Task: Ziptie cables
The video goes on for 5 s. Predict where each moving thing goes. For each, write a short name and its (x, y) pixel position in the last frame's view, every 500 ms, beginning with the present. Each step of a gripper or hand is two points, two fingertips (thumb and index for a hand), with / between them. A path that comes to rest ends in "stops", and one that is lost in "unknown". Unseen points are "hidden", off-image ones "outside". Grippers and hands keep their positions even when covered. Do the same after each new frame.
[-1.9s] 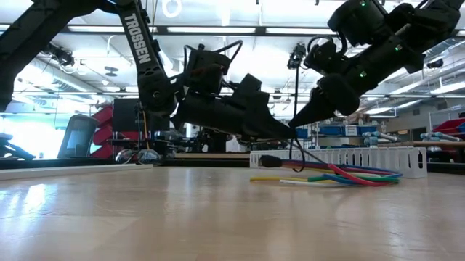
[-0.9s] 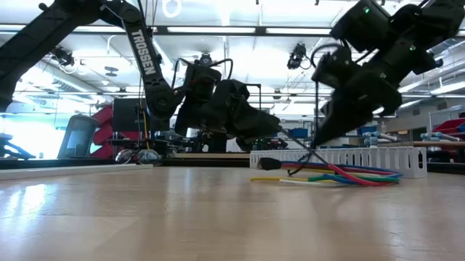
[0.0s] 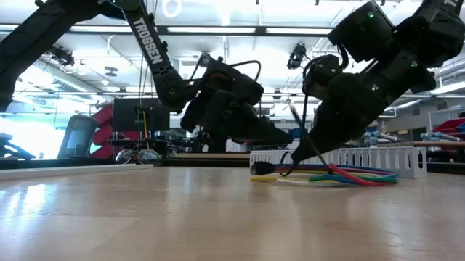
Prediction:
black zip tie: (300, 138) (334, 164) (347, 162) (309, 159) (294, 158) (294, 158) (294, 157) (293, 158) (292, 158) (290, 159) (287, 161)
black zip tie: (311, 143) (323, 156) (325, 156) (307, 158) (301, 158) (300, 157) (298, 156) (298, 156) (298, 157) (298, 159) (296, 161)
robot's left gripper: (291, 140)/(285, 136) (292, 149)/(287, 147) (292, 149)/(287, 147) (293, 149)/(287, 148) (283, 155)/(277, 159) (287, 140)/(280, 142) (292, 147)/(284, 151) (299, 148)/(291, 153) (303, 152)/(297, 157) (299, 156)/(297, 157) (290, 163)/(289, 164)
robot's right gripper: (294, 157)/(294, 158) (328, 172)/(325, 178) (364, 156)/(361, 164) (390, 138)/(391, 144) (380, 158)/(383, 163) (339, 150)/(342, 150) (324, 160)/(328, 160) (321, 158)/(324, 158) (319, 156)/(323, 156) (319, 156)/(322, 156) (312, 147)/(315, 146)

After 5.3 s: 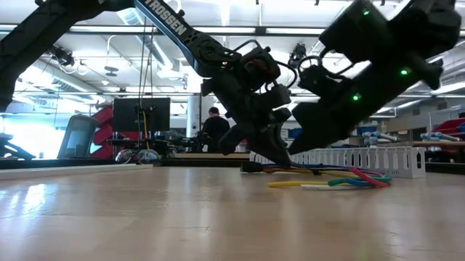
black zip tie: (285, 163) (286, 162) (299, 158) (296, 159) (294, 159) (302, 159) (314, 159) (307, 146) (309, 145) (312, 153) (311, 160)
robot's left gripper: (286, 165)/(286, 166) (284, 162)/(283, 162) (284, 148)/(283, 148) (282, 150)/(281, 150) (280, 151)/(279, 152) (276, 153)/(275, 154) (267, 165)/(265, 166) (270, 163)/(268, 164) (266, 165)/(265, 166) (266, 165)/(265, 166) (271, 164)/(269, 165)
robot's right gripper: (289, 151)/(293, 150) (285, 159)/(289, 157) (285, 159)/(288, 156) (283, 156)/(286, 154) (285, 158)/(285, 158) (294, 162)/(294, 162) (310, 162)/(310, 162) (330, 146)/(330, 146) (352, 128)/(352, 128) (399, 136)/(399, 136) (347, 106)/(347, 106)

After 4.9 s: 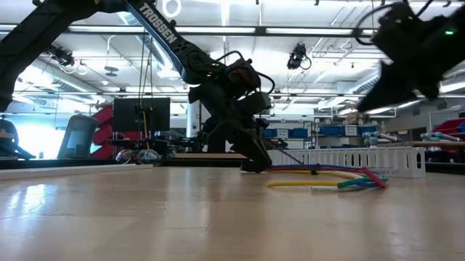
multicolored cable bundle: (322, 176) (324, 174) (326, 172) (328, 171) (327, 171) (323, 173) (320, 175) (327, 177) (337, 178) stops
black zip tie: (309, 159) (322, 161) (335, 163) (338, 164) (330, 157) (318, 154) (311, 158) (304, 160) (294, 162) stops
black zip tie: (294, 158) (296, 155) (299, 152) (301, 152) (303, 152) (297, 158) (293, 163) (303, 163) (318, 159) (316, 160) (311, 160)
robot's left gripper: (268, 165)/(267, 166) (277, 154)/(276, 155) (279, 152)/(278, 153) (282, 150)/(281, 151) (279, 150)/(278, 151) (275, 152)/(274, 153) (267, 160)/(267, 161) (270, 157)/(267, 160) (276, 138)/(272, 137) (248, 160)/(241, 156) (241, 165)/(232, 157)
robot's right gripper: (360, 109)/(360, 109) (314, 113)/(316, 114) (285, 152)/(289, 153) (286, 158)/(286, 158) (295, 162)/(295, 162) (304, 165)/(304, 165) (325, 173)/(325, 173) (327, 178)/(330, 180) (336, 136)/(337, 140) (392, 130)/(395, 135) (387, 170)/(392, 174)

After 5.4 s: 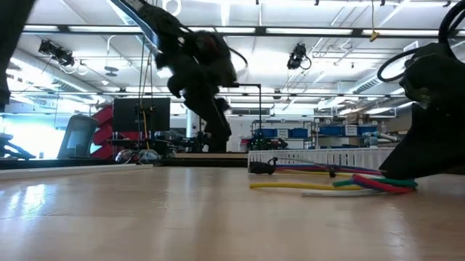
multicolored cable bundle: (339, 179) (339, 179) (339, 179) (339, 179) (339, 179) (339, 179) (339, 179) (339, 179) (342, 167) (343, 151) (343, 148)
black zip tie: (298, 162) (298, 162) (298, 162) (298, 162) (298, 162) (298, 162) (298, 162) (298, 161) (301, 138) (305, 104) (305, 100)
black zip tie: (307, 161) (305, 159) (303, 157) (303, 157) (303, 157) (303, 157) (303, 157) (310, 157) (297, 163) (283, 160) (283, 160)
robot's left gripper: (228, 136)/(221, 130) (207, 100)/(209, 98) (216, 109)/(218, 107) (223, 109)/(225, 107) (223, 109)/(225, 108) (239, 124)/(234, 123) (267, 139)/(263, 140) (276, 171)/(273, 176) (271, 156)/(270, 157) (282, 120)/(281, 122) (279, 121)/(279, 122)
robot's right gripper: (387, 173)/(391, 178) (393, 167)/(396, 171) (406, 134)/(407, 138) outside outside (423, 140)/(423, 140) (421, 140)/(422, 140) (420, 140)/(422, 140) (418, 138)/(419, 139) (361, 74)/(362, 74) (331, 79)/(331, 79)

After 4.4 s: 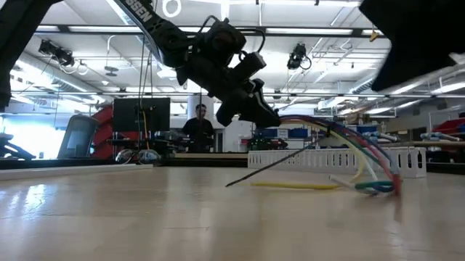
multicolored cable bundle: (343, 151) (344, 149) (337, 141) (334, 138) (332, 135) (330, 132) (328, 130) (327, 128) (325, 127) (336, 122) (337, 119)
black zip tie: (305, 104) (306, 103) (302, 89) (300, 78) (297, 67) (295, 64) (293, 67) (291, 69) (292, 68) (296, 60) (295, 55)
black zip tie: (283, 159) (284, 162) (278, 151) (270, 149) (261, 147) (260, 144) (262, 142) (265, 140) (251, 131) (232, 117) (232, 112)
robot's left gripper: (280, 122)/(279, 124) (281, 122)/(280, 124) (275, 105)/(275, 106) (263, 91)/(262, 91) (259, 93)/(258, 94) (259, 94)/(258, 94) (259, 93)/(258, 94) (264, 86)/(264, 87) (264, 86)/(264, 87) (261, 79)/(261, 79) (261, 74)/(261, 74)
robot's right gripper: (379, 90)/(381, 90) (336, 74)/(337, 74) (319, 95)/(319, 95) (358, 120)/(369, 121) (336, 119)/(362, 120) (346, 95)/(363, 101) (326, 99)/(335, 114) (304, 124)/(311, 137) (307, 133)/(307, 133) (316, 129)/(316, 129) (319, 130)/(319, 130)

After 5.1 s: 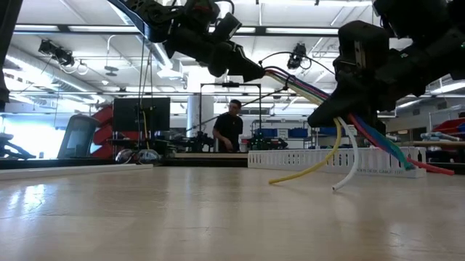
multicolored cable bundle: (337, 118) (358, 92) (356, 91) (349, 112) (334, 134) (328, 146) (327, 150) (323, 153) (313, 154) (309, 154) (309, 154)
black zip tie: (295, 54) (294, 77) (297, 102) (283, 120) (267, 129) (258, 130) (254, 128) (251, 125) (251, 113) (251, 109) (251, 109)
black zip tie: (232, 111) (263, 113) (284, 112) (275, 139) (260, 158) (272, 150) (264, 149) (254, 147) (232, 138) (222, 135) (221, 136)
white slotted cable tray: (337, 161) (337, 161) (337, 161) (337, 161) (336, 161) (331, 161) (328, 161) (323, 160) (306, 160) (299, 160) (299, 160)
human hand: outside outside outside (152, 17)/(180, 30) (194, 51)/(211, 26) (167, 44)/(185, 9) outside outside outside outside outside
robot's left gripper: (261, 74)/(261, 74) (257, 91)/(257, 92) (267, 122)/(266, 123) (266, 138)/(265, 139) (260, 151)/(259, 152) (261, 148)/(256, 155) (259, 149)/(255, 156) (253, 147)/(249, 153) (236, 146)/(231, 147) (237, 91)/(231, 87) (211, 92)/(205, 86)
robot's right gripper: (319, 131)/(319, 131) (359, 100)/(359, 100) (368, 94)/(368, 94) (359, 119)/(359, 119) (347, 138)/(347, 138) (352, 139)/(355, 139) (372, 137)/(374, 137) (391, 131)/(392, 130) (368, 128)/(370, 127) (363, 132)/(365, 130) (411, 122)/(415, 124)

